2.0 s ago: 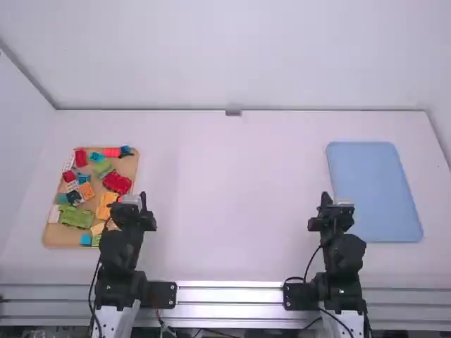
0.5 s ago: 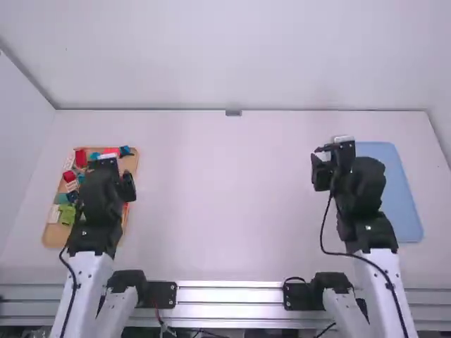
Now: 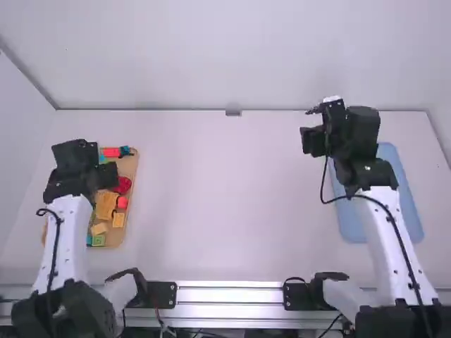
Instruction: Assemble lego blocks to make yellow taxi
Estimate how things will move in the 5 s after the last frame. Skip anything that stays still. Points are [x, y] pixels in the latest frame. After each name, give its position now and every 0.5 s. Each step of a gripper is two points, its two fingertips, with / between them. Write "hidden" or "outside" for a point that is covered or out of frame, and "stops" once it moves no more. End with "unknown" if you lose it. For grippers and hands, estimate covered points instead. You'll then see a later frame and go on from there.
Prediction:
yellow lego car base with wheels: [107, 206] [107, 206] [107, 206] [107, 206] [107, 206] [115, 198] [135, 180] [165, 172] [221, 200] [227, 202] [228, 204]
robot's left gripper: [84, 175]/[112, 171] [82, 205]/[111, 204] [92, 206]/[115, 210] [91, 212]/[112, 213] [94, 208]/[114, 210] [99, 212]/[117, 213] [92, 201]/[109, 200] [160, 168]/[172, 179] [212, 195]/[215, 210] [220, 194]/[221, 211] [217, 194]/[218, 220]
robot's right gripper: [301, 129]/[329, 120] [293, 112]/[325, 102] [292, 109]/[324, 99] [277, 108]/[308, 94] [274, 109]/[305, 94] stops

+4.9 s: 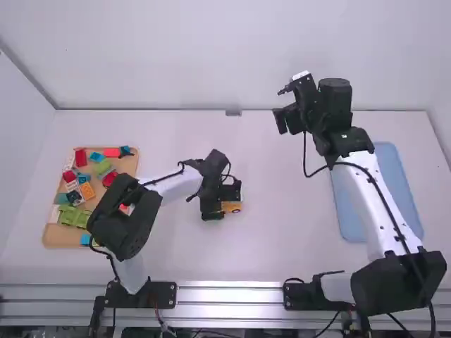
robot's left gripper: [218, 193]/[219, 219] [196, 159]/[210, 184] [121, 168]/[155, 167] [67, 209]/[95, 185] [82, 212]/[110, 195] [98, 225]/[124, 215] [104, 227]/[123, 220] [107, 227]/[123, 222] [111, 228]/[124, 225] [111, 226]/[124, 222] [110, 225]/[123, 221]
robot's right gripper: [274, 110]/[304, 95] [274, 110]/[304, 95] [274, 109]/[304, 94] [274, 109]/[304, 94] [274, 109]/[304, 93] [274, 105]/[305, 90] [273, 104]/[305, 90] [273, 103]/[305, 90] [267, 103]/[299, 88] [259, 104]/[290, 88] [259, 104]/[289, 88]

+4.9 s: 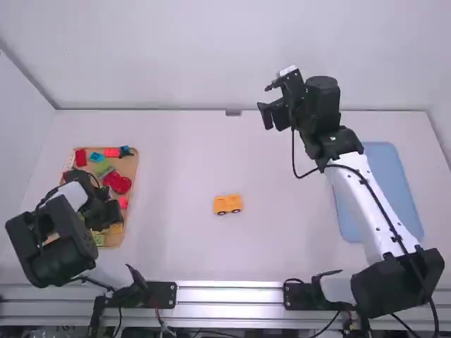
small yellow lego brick: [117, 225] [118, 227] [116, 226] [116, 225] [116, 224] [117, 211] [119, 191] [121, 170] [173, 141] [211, 137] [219, 140]
robot's left gripper: [110, 225]/[123, 221] [114, 226]/[127, 221] [113, 224]/[121, 221] [110, 225]/[123, 218] [113, 224]/[120, 220] [113, 227]/[122, 222] [115, 227]/[122, 223] [110, 190]/[118, 188] [184, 139]/[190, 143] [211, 137]/[214, 143] [220, 143]/[222, 150]
robot's right gripper: [259, 104]/[289, 88] [259, 104]/[289, 88] [259, 104]/[289, 88] [259, 103]/[290, 87] [259, 104]/[289, 87] [259, 104]/[289, 87] [254, 105]/[284, 88] [250, 106]/[278, 90] [221, 130]/[235, 110] [221, 147]/[221, 123] [219, 149]/[216, 132]

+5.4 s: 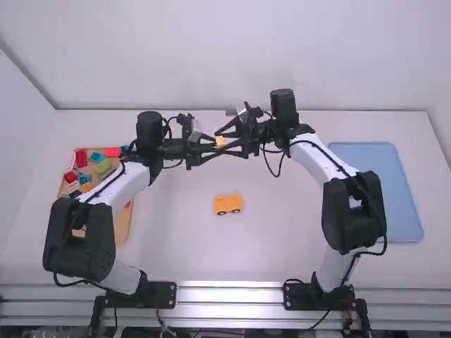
small yellow lego brick: [220, 141] [221, 141] [223, 136] [242, 145] [264, 179] [264, 196] [264, 200] stops
robot's left gripper: [221, 143]/[223, 150] [222, 143]/[223, 151] [221, 135]/[224, 161] [206, 138]/[221, 156] [192, 137]/[212, 152] [187, 137]/[209, 152] [187, 137]/[208, 152] [187, 136]/[208, 152] [189, 145]/[208, 163] [207, 162]/[214, 189] [209, 167]/[217, 194]
robot's right gripper: [219, 150]/[216, 135] [219, 146]/[217, 138] [218, 145]/[217, 138] [238, 128]/[244, 124] [257, 178]/[262, 172] [254, 200]/[254, 192] [255, 204]/[256, 197] [254, 208]/[258, 184] [259, 173]/[269, 147] [256, 172]/[266, 146] [259, 194]/[263, 168]

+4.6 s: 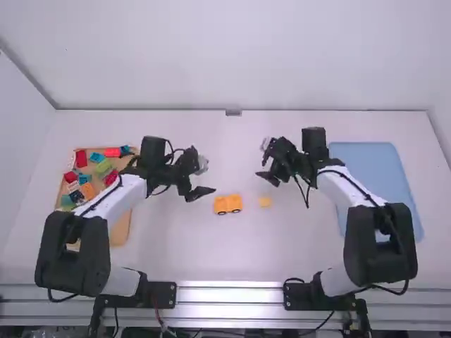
small yellow lego brick: [265, 201] [265, 201] [265, 201] [264, 201] [264, 201] [266, 199] [259, 192] [247, 194] [239, 198] [237, 200] [237, 201]
robot's left gripper: [208, 163]/[215, 190] [210, 169]/[218, 196] [216, 176]/[223, 201] [220, 173]/[225, 199] [220, 177]/[225, 202] [224, 187]/[229, 211] [222, 190]/[229, 215] [225, 193]/[230, 218] [227, 196]/[229, 210] stops
robot's right gripper: [256, 173]/[267, 147] [259, 198]/[262, 172] [263, 210]/[264, 186] [263, 213]/[262, 192] [263, 207]/[263, 198] [266, 206]/[265, 199] [259, 197]/[258, 189] [247, 199]/[245, 191] [241, 201]/[239, 193] [236, 203]/[234, 196] [236, 205]/[236, 197]

